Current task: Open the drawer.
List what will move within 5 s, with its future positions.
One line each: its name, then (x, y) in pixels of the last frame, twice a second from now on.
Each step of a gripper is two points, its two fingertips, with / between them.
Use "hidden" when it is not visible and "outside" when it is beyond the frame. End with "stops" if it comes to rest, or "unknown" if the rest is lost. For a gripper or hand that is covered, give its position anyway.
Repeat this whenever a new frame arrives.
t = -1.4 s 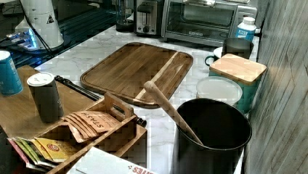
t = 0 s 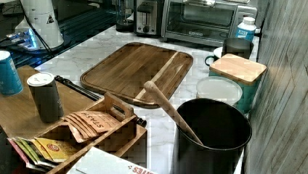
black two-finger robot gripper: outside outside (124, 28)/(148, 21) (121, 49)/(146, 42) (110, 59)/(138, 52) (98, 67)/(128, 60) (89, 76)/(121, 69) (86, 86)/(118, 78) (83, 95)/(115, 89) (82, 102)/(114, 98) (86, 106)/(119, 101)

